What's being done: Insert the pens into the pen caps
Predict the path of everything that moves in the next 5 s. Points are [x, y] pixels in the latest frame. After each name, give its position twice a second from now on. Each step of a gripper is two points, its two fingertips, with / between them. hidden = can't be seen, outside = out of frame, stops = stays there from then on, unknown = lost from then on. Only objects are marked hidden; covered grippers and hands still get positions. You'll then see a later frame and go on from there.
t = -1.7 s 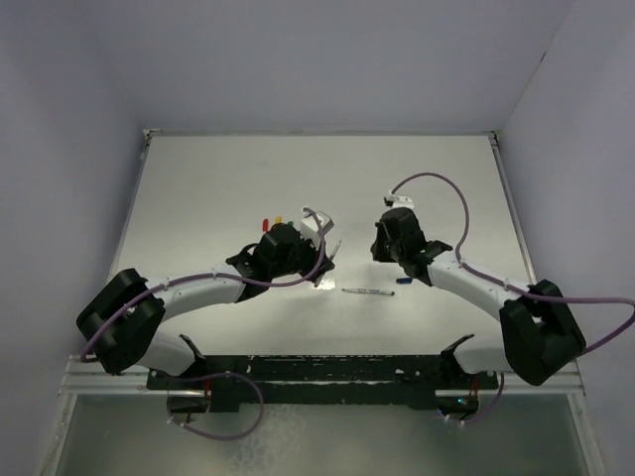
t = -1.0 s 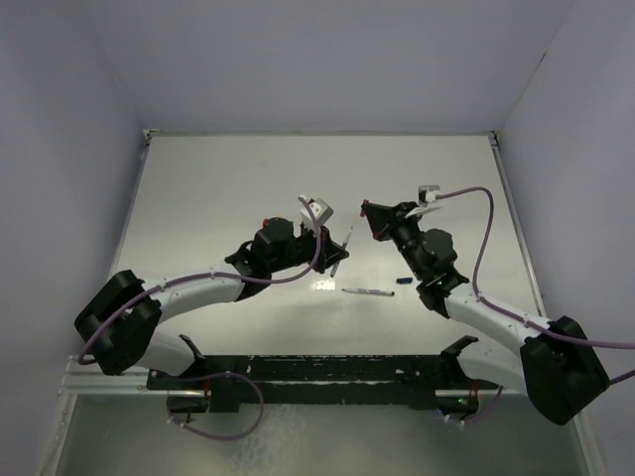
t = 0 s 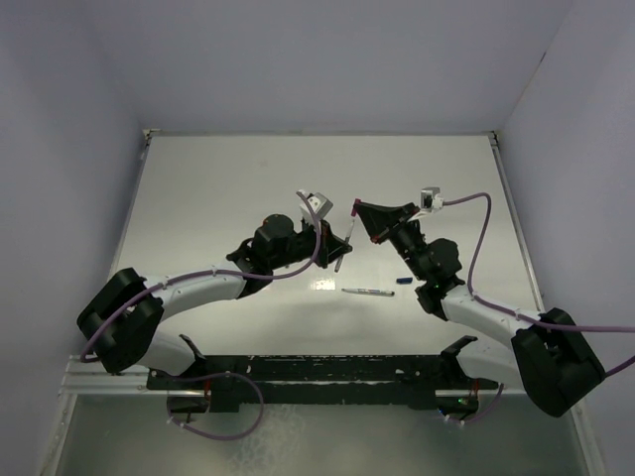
white pen with magenta end: [345, 246] [344, 245] [344, 244] [342, 241] [337, 237] [321, 231] [309, 226] [308, 219] [315, 212] [305, 235] [302, 244]
magenta pen cap: [355, 207] [354, 208] [354, 210] [351, 211] [342, 213] [326, 208] [313, 204] [313, 195] [322, 184] hidden hidden
robot's left gripper: [351, 246]/[351, 246] [350, 245]/[350, 245] [350, 244]/[350, 244] [349, 241]/[349, 241] [344, 234]/[344, 234] [331, 223]/[331, 223] [314, 223]/[314, 223] [313, 214]/[313, 214] [319, 212]/[319, 212] [307, 235]/[307, 235] [304, 239]/[306, 240]
robot's right gripper: [357, 203]/[357, 203] [356, 205]/[356, 205] [355, 205]/[355, 205] [353, 207]/[353, 207] [344, 210]/[344, 210] [328, 204]/[328, 204] [311, 206]/[311, 206] [310, 209]/[316, 207] [344, 202]/[353, 200] [391, 213]/[404, 213] [365, 256]/[380, 249]

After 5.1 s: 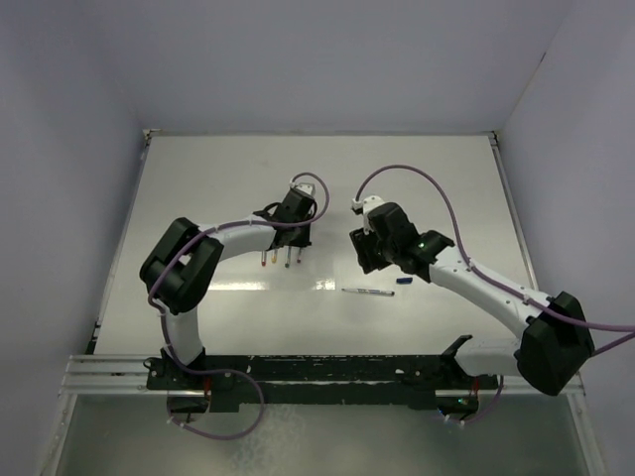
white pen with blue end: [368, 292] [368, 292] [368, 292] [368, 292] [365, 296] [360, 290] [353, 265] [347, 239] [340, 229] [336, 229] [333, 231]
robot's left gripper: [304, 240]/[306, 240] [302, 240]/[305, 241] [306, 227]/[310, 227] [305, 221]/[310, 221] [304, 221]/[309, 222] [301, 224]/[306, 225] [305, 228]/[311, 229] [329, 228]/[337, 235] [334, 233]/[341, 240] [339, 233]/[340, 234] [339, 233]/[339, 234]
robot's right gripper: [360, 260]/[376, 252] [354, 277]/[370, 267] [352, 289]/[368, 279] [352, 298]/[368, 288] [358, 295]/[362, 292] [355, 288]/[355, 288] [353, 229]/[353, 229] [349, 228]/[349, 228] [340, 219]/[340, 219] [336, 221]/[336, 221] [337, 221]/[342, 220]

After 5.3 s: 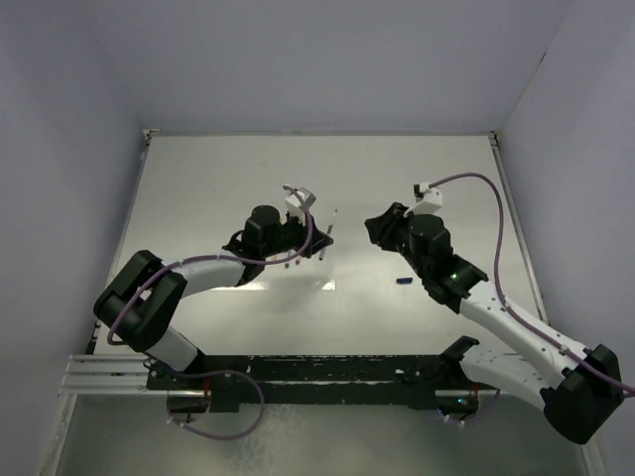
robot's right gripper: [367, 220]/[376, 222] [396, 271]/[409, 276] [398, 281]/[410, 288] [393, 279]/[405, 285] [392, 273]/[403, 279] [382, 252]/[392, 257] [389, 244]/[396, 248] [398, 275]/[398, 275] [404, 280]/[404, 280] [406, 272]/[406, 272] [413, 266]/[413, 266]

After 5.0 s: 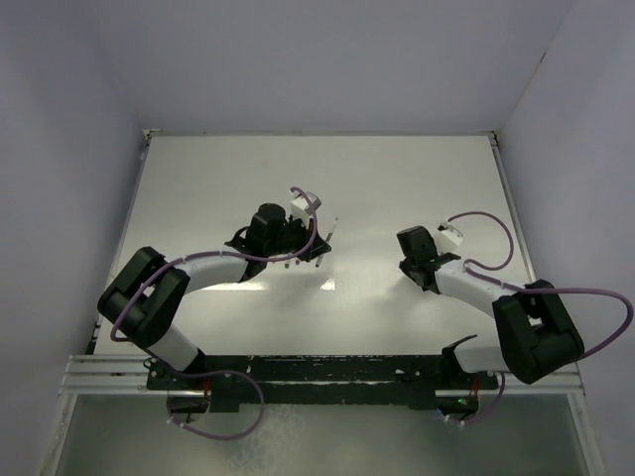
blue pen cap: hidden hidden [404, 259] [404, 259] [404, 259] [404, 259] [404, 259] [403, 259] [402, 258] [399, 259] [385, 214]
robot's right gripper: [413, 266]/[413, 266] [415, 255]/[415, 255] [414, 250]/[414, 250] [419, 229]/[426, 234] [406, 239]/[420, 246] [400, 250]/[411, 255] [399, 252]/[409, 256] [397, 252]/[406, 255] [400, 256]/[405, 257] [400, 256]/[400, 256] [385, 209]/[385, 209]

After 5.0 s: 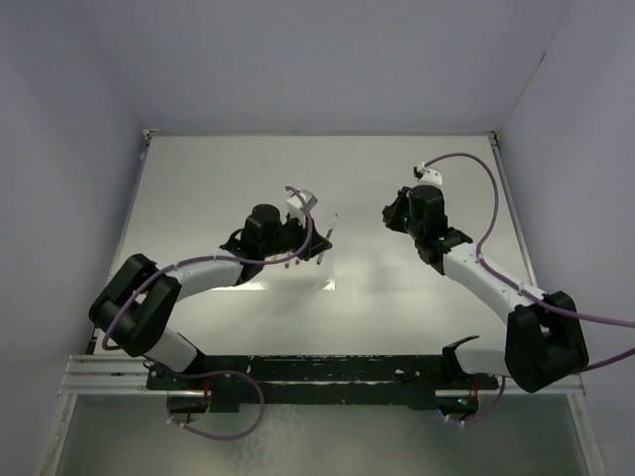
white pen with blue end: [327, 239] [341, 244] [346, 241] [347, 240] [348, 238] [348, 238] [346, 236] [340, 233] [334, 224] [326, 221] [319, 214]
blue pen cap: [386, 215] [369, 195] [360, 195] [358, 198] [357, 199] [356, 203] [352, 210] [345, 208] [336, 200] [327, 199] [321, 191]
robot's left gripper: [331, 243]/[331, 244] [346, 249]/[346, 249] [349, 246]/[350, 247] [351, 245]/[351, 245] [351, 244]/[352, 244] [351, 243]/[352, 244] [351, 241]/[351, 241] [345, 234]/[346, 234] [338, 220]/[339, 221] [330, 223]/[330, 223] [325, 215]/[326, 215]
robot's right gripper: [386, 210]/[386, 210] [369, 189]/[369, 189] [362, 191]/[362, 191] [360, 193]/[360, 193] [359, 195]/[359, 195] [357, 199]/[357, 199] [353, 206]/[353, 206] [343, 207]/[343, 207] [334, 198]/[334, 198] [326, 200]/[326, 200] [322, 188]/[322, 188]

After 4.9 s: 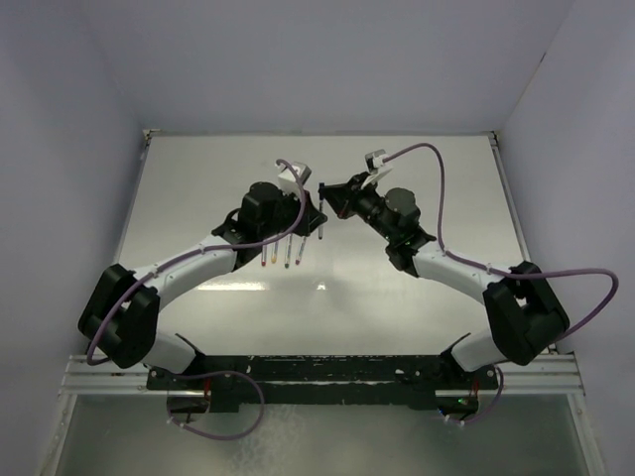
white pen with blue end: [320, 214] [315, 215] [316, 217] [315, 228] [314, 243] [315, 246] stops
blue pen cap: [321, 191] [318, 192] [322, 194] [322, 207] [320, 223] [323, 228] stops
robot's left gripper: [325, 215]/[326, 216] [319, 217]/[320, 217] [316, 220]/[317, 221] [315, 233]/[316, 233] [315, 244]/[316, 244] [317, 248]/[319, 249] [315, 246]/[318, 246] [315, 238]/[319, 239] [280, 210]/[286, 210] [218, 222]/[228, 220] [199, 228]/[211, 224]
robot's right gripper: [321, 189]/[322, 189] [319, 189]/[319, 189] [321, 192]/[323, 192] [349, 191]/[362, 191] [365, 192]/[378, 192] [364, 196]/[377, 197] [364, 199]/[377, 199] [364, 198]/[377, 199] [410, 195]/[422, 199] [443, 208]/[453, 214] [450, 212]/[477, 230]

